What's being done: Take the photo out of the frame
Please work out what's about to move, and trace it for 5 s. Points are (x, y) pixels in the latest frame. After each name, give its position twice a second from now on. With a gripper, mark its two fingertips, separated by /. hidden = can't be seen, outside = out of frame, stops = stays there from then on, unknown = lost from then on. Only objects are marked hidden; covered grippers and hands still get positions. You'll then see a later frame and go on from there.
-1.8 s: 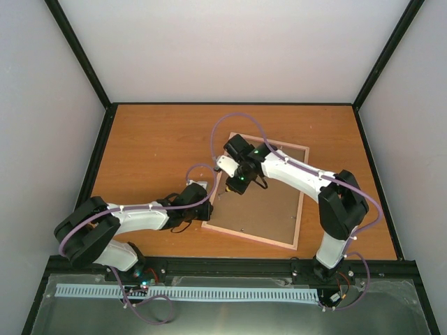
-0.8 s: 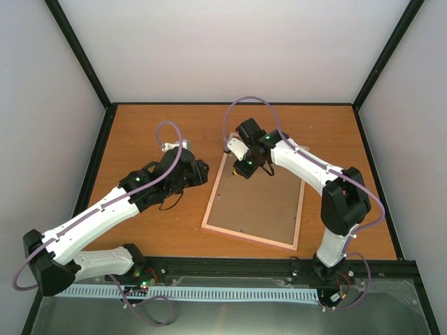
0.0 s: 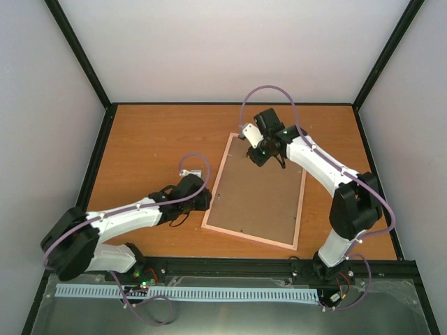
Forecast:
wooden picture frame: (260, 187) (260, 187) (258, 188) (237, 195) (234, 197) (235, 196) stops
yellow-handled screwdriver: (249, 156) (244, 150) (242, 151) (234, 155) (219, 158) (220, 159) (215, 153) (208, 150) (207, 160) (209, 162) (209, 165)
robot's left gripper: (199, 195)/(211, 196) (209, 195)/(218, 196) (205, 204)/(210, 204) (186, 222)/(189, 222) (182, 201)/(191, 199) (188, 200)/(194, 199) (194, 198)/(197, 198) stops
robot's right gripper: (251, 156)/(254, 153) (246, 150)/(249, 147) (244, 151)/(247, 149) (237, 158)/(239, 155) (221, 158)/(224, 155) (222, 160)/(224, 157) (217, 154)/(219, 151) (209, 149)/(211, 146) (209, 160)/(210, 157) (211, 162)/(212, 159) (210, 164)/(212, 162)

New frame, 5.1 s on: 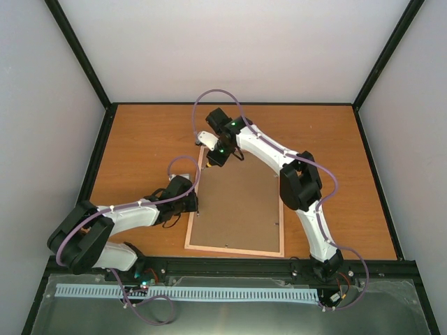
wooden picture frame: (238, 198) (238, 198) (234, 197) (230, 195) (233, 192) (233, 192) (234, 192) (237, 189) (240, 186) (241, 184) (240, 195)
yellow-handled screwdriver: (209, 165) (211, 162) (224, 162) (250, 167) (260, 173) (260, 194) (262, 210) (260, 205) (258, 200) (261, 193) (261, 192)
robot's left gripper: (193, 200)/(197, 200) (194, 200)/(197, 199) (194, 200)/(197, 199) (183, 204)/(187, 202) (189, 195)/(204, 191) (184, 141)/(203, 141) (207, 140)/(219, 144) (207, 145)/(217, 149) (206, 143)/(212, 146) (190, 159)/(196, 159) (177, 182)/(190, 181)
robot's right gripper: (210, 164)/(212, 161) (214, 159)/(217, 156) (220, 163)/(222, 160) (257, 166)/(260, 163) (264, 174)/(267, 171) (262, 193)/(263, 189) (267, 212)/(267, 208) (268, 211)/(269, 207) (260, 201)/(261, 197) (262, 194)/(264, 190) (262, 194)/(264, 190)

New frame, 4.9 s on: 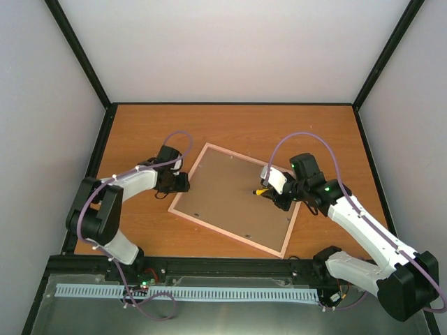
yellow-handled screwdriver: (261, 192) (260, 193) (260, 196) (259, 198) (259, 199) (256, 196) (248, 176) (227, 176) (205, 175) (198, 177) (197, 177)
robot's left gripper: (177, 187)/(189, 186) (186, 164)/(197, 164) (186, 179)/(193, 179) (184, 180)/(188, 179) (184, 195)/(188, 194) (184, 201)/(187, 200) (178, 206)/(188, 203) (184, 209)/(190, 208) stops
robot's right gripper: (263, 194)/(264, 190) (262, 194)/(264, 191) (262, 197)/(263, 194) (261, 199)/(263, 196) (261, 199)/(263, 196) (260, 201)/(261, 198) (252, 178)/(253, 174) (228, 167)/(229, 163) (206, 173)/(207, 170) (200, 177)/(202, 175) (199, 176)/(201, 173)

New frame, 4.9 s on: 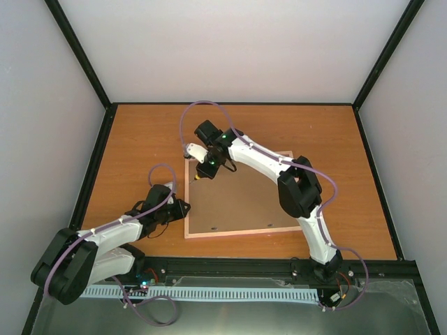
wooden picture frame: (242, 192) (242, 192) (242, 192) (239, 193) (235, 192) (229, 185) (227, 181) (225, 183) (216, 178) (217, 179) (231, 180)
yellow-handled screwdriver: (197, 177) (200, 173) (219, 175) (251, 217) (273, 234) (277, 218) (281, 208) (279, 188) (271, 163) (269, 162) (253, 172)
robot's left gripper: (186, 208)/(190, 207) (186, 208)/(190, 206) (186, 208)/(189, 206) (181, 210)/(185, 208) (174, 209)/(181, 207) (187, 139)/(204, 135) (192, 144)/(207, 143) (185, 162)/(197, 161) (191, 191)/(204, 190) (158, 175)/(175, 167) (185, 193)/(199, 189)
robot's right gripper: (199, 176)/(201, 173) (203, 173)/(205, 170) (222, 173)/(224, 170) (256, 218)/(255, 214) (278, 232)/(277, 228) (282, 214)/(282, 210) (286, 204)/(286, 200) (283, 187)/(284, 183) (275, 162)/(277, 159) (271, 159)/(273, 156) (255, 173)/(256, 170)

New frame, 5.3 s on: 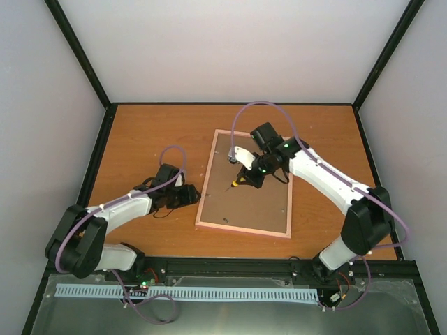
wooden picture frame: (249, 180) (249, 180) (249, 180) (249, 180) (245, 184) (243, 187) stops
yellow-handled screwdriver: (236, 183) (222, 186) (216, 188) (216, 186) (219, 171) (218, 162) (213, 160) (211, 157) (214, 156) (229, 158) (247, 162)
robot's left gripper: (188, 200)/(201, 197) (197, 209)/(207, 207) (200, 208)/(205, 207) (200, 208)/(204, 207) (197, 215)/(201, 214) (195, 219)/(199, 219) (195, 219)/(199, 219) (195, 219)/(199, 219) (196, 219)/(199, 218) (195, 220)/(198, 219) (187, 209)/(199, 206)
robot's right gripper: (237, 182)/(238, 179) (220, 185)/(221, 182) (216, 187)/(217, 185) (217, 184)/(219, 182) (225, 168)/(227, 165) (217, 159)/(219, 157) (213, 159)/(214, 157) (211, 156)/(213, 153) (219, 152)/(221, 149) (233, 152)/(236, 149) (250, 163)/(253, 161)

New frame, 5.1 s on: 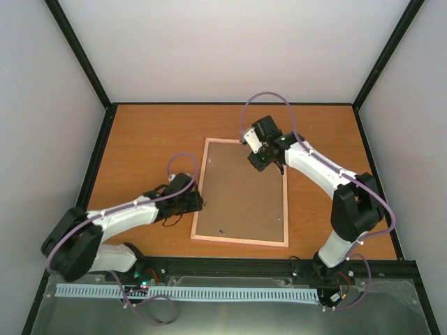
yellow-handled screwdriver: (252, 164) (260, 145) (254, 142) (254, 143) (254, 143) (255, 145) (258, 153) (256, 170) (253, 188) (249, 199) (248, 203)
robot's left gripper: (189, 203)/(201, 201) (196, 185)/(203, 184) (198, 185)/(202, 185) (198, 185)/(202, 185) (199, 185)/(202, 184) (199, 185)/(202, 184) (199, 185)/(202, 184) (196, 183)/(206, 183) (204, 150)/(212, 153) (229, 186)/(236, 197) (239, 204)/(243, 213)
robot's right gripper: (255, 159)/(257, 157) (262, 140)/(265, 138) (254, 138)/(257, 137) (253, 142)/(256, 140) (256, 141)/(258, 139) (257, 143)/(259, 141) (262, 151)/(265, 149) (267, 156)/(270, 154) (257, 188)/(258, 186) (251, 199)/(252, 197) (251, 203)/(251, 200)

